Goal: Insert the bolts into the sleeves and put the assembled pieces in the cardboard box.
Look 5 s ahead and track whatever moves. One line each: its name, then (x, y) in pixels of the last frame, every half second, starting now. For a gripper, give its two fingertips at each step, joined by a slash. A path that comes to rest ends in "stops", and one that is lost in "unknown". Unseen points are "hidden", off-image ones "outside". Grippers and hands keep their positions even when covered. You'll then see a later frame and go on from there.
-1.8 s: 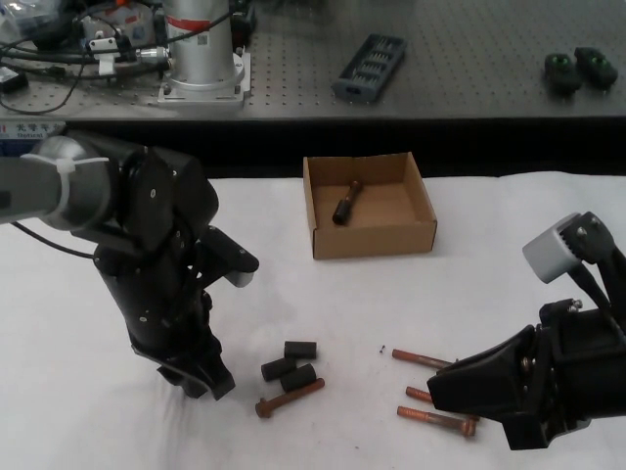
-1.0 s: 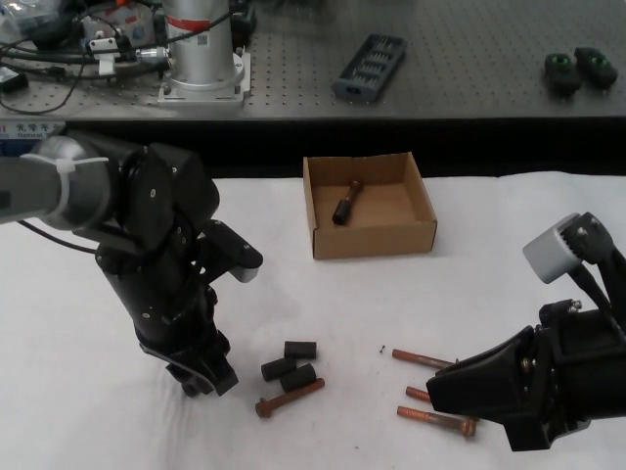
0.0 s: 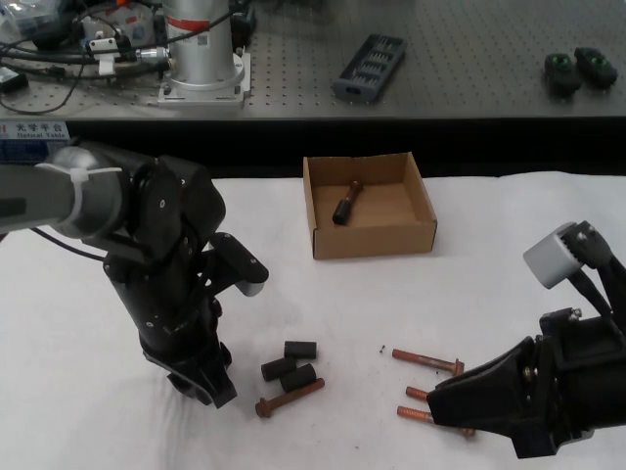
black sleeve: (198, 384) (198, 384) (200, 386) (192, 288) (184, 191) (183, 215) (182, 270) (168, 274) (149, 266) stops
robot's left gripper: (208, 360)/(225, 382) (205, 372)/(220, 392) (207, 374)/(216, 385) (308, 273)/(320, 277) (275, 155)/(287, 159) (188, 200)/(201, 203) (185, 280)/(197, 283) (183, 277)/(196, 280) (150, 263)/(163, 266) stops
robot's right gripper: (438, 404)/(445, 398) (450, 409)/(457, 403) (463, 410)/(470, 404) (450, 335)/(460, 335) (390, 407)/(398, 406) (373, 346)/(378, 338) (309, 410)/(312, 400) (314, 391)/(314, 379) (299, 405)/(297, 391) (294, 414)/(291, 394) (286, 404)/(283, 385)

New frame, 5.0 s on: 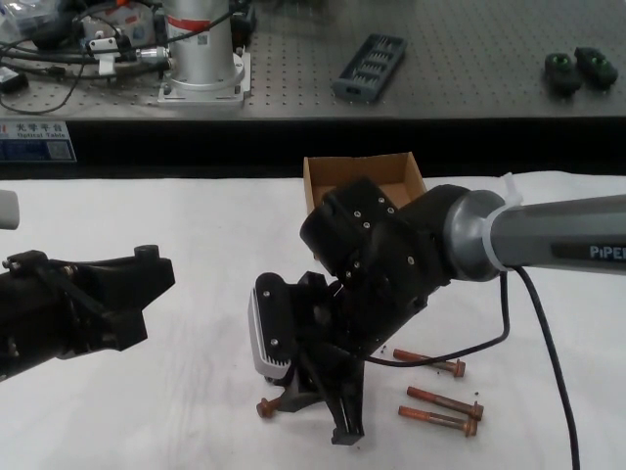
black sleeve: (148, 266) (148, 266) (148, 266) (142, 253) (142, 256) (142, 258) (175, 276) (260, 312) (348, 334) (385, 380) (401, 362)
rusty bolt: (289, 398) (291, 399) (295, 408) (300, 409) (302, 406) (314, 374) (367, 268) (432, 182) (464, 193) (446, 218) (432, 255)
robot's left gripper: (149, 263)/(162, 265) (149, 263)/(162, 265) (149, 263)/(162, 265) (142, 249)/(156, 252) (142, 253)/(155, 256) (142, 253)/(155, 256) (144, 253)/(158, 257) (270, 294)/(282, 300) (357, 337)/(370, 345) (389, 391)/(400, 402) (408, 356)/(419, 367)
robot's right gripper: (286, 404)/(283, 385) (285, 416)/(282, 397) (296, 419)/(295, 410) (306, 418)/(304, 410) (315, 412)/(313, 405) (317, 402)/(316, 396) (363, 240)/(364, 236) (432, 162)/(432, 159) (463, 178)/(464, 178) (440, 221)/(441, 221) (424, 263)/(425, 263)

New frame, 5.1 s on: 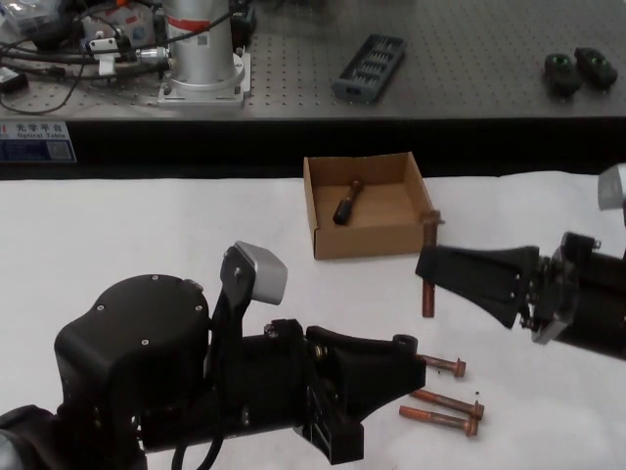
black sleeve: (404, 354) (410, 360) (413, 368) (415, 377) (415, 377) (415, 373) (415, 359) (412, 353) (387, 302) (344, 199) (349, 176)
rusty bolt: (429, 262) (433, 269) (429, 276) (414, 293) (413, 296) (413, 299) (413, 300) (410, 312) (387, 287) (344, 200) (349, 177)
robot's left gripper: (409, 356)/(420, 366) (418, 364)/(427, 375) (419, 369)/(429, 380) (421, 381)/(430, 392) (421, 381)/(430, 392) (422, 379)/(431, 390) (419, 358)/(429, 368) (422, 361)/(432, 367) (412, 335)/(423, 346) (356, 208)/(369, 216) (353, 163)/(364, 170)
robot's right gripper: (426, 273)/(426, 273) (428, 268)/(429, 268) (424, 275)/(424, 275) (407, 295)/(408, 295) (408, 295)/(408, 295) (407, 298)/(407, 298) (407, 300)/(407, 300) (409, 319)/(409, 317) (459, 284)/(453, 282) (426, 372)/(427, 373) (423, 458)/(424, 458)

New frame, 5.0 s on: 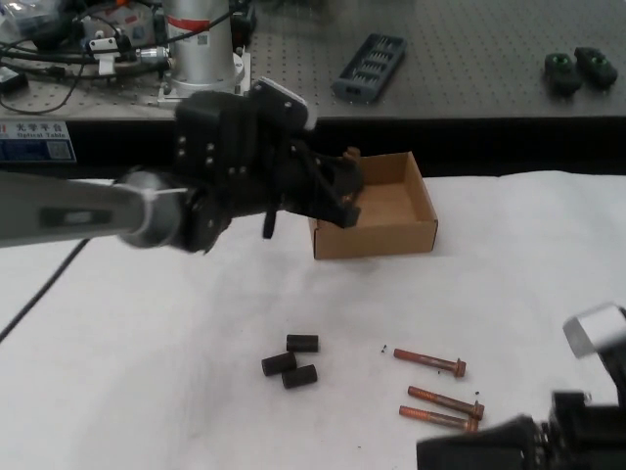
rusty bolt: (349, 177) (351, 180) (364, 231) stops
black sleeve: (279, 364) (279, 364) (279, 364) (279, 364) (279, 364) (279, 364) (274, 365) (269, 365) (264, 365) (258, 365) (252, 364)
robot's left gripper: (353, 163)/(364, 170) (352, 163)/(361, 170) (328, 147)/(344, 162) (265, 258)/(271, 280) (293, 323)/(293, 348) (334, 309)/(333, 336) (324, 332)/(324, 357) (321, 334)/(319, 355) (313, 327)/(311, 354) (293, 321)/(292, 347) (298, 330)/(296, 353)
robot's right gripper: (423, 458)/(424, 458) outside outside outside outside outside outside outside outside outside outside

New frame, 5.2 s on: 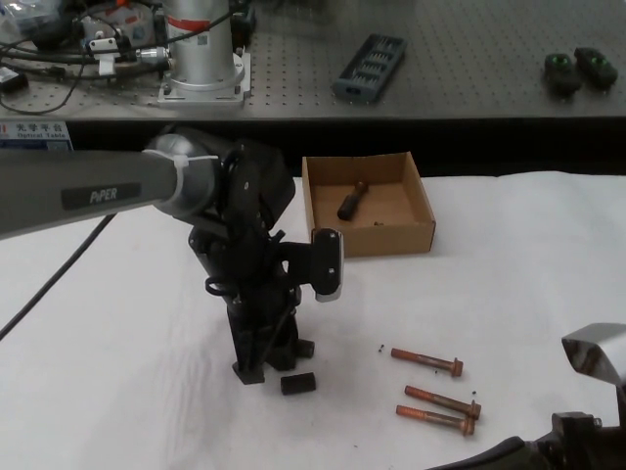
black sleeve: (299, 348) (299, 354) (302, 352) (300, 266) (283, 104) hidden hidden hidden hidden hidden hidden
robot's left gripper: (303, 335)/(301, 357) (314, 344)/(312, 367) (318, 345)/(319, 359) (324, 246)/(332, 256) (288, 57)/(303, 59) outside outside outside outside stops
robot's right gripper: outside outside outside (427, 431)/(428, 431) (436, 298)/(446, 311) (467, 302)/(475, 319) (427, 335)/(436, 351) (424, 354)/(432, 358) (458, 351)/(466, 352) (446, 352)/(464, 343) (453, 354)/(463, 342)

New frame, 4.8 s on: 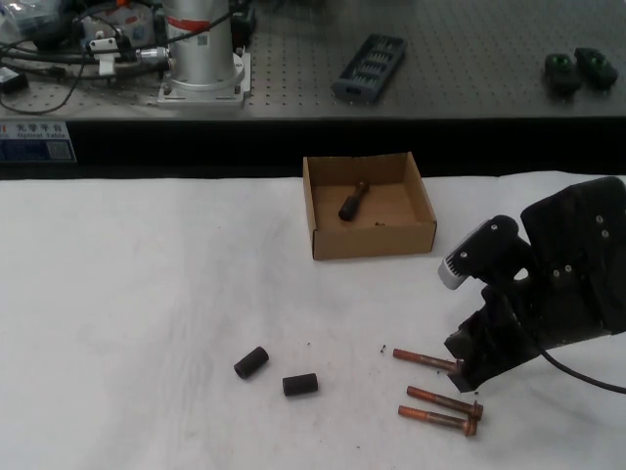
rusty bolt: (429, 361) (429, 361) (429, 361) (433, 361) (441, 360) (450, 359) (455, 358) hidden hidden hidden (424, 466)
robot's left gripper: outside outside outside (176, 146)/(194, 153) (237, 284)/(253, 293) (252, 277)/(268, 286) (250, 275)/(266, 284) (243, 268)/(260, 277) (243, 267)/(259, 278) (246, 250)/(262, 260) (202, 224)/(220, 232)
robot's right gripper: (454, 347)/(466, 336) (453, 350)/(462, 338) (447, 366)/(455, 352) (440, 373)/(448, 360) (441, 375)/(448, 361) (453, 376)/(457, 365) (490, 387)/(491, 375) (456, 395)/(451, 387) (446, 440)/(439, 433) (459, 455)/(427, 421) (400, 404)/(431, 383)

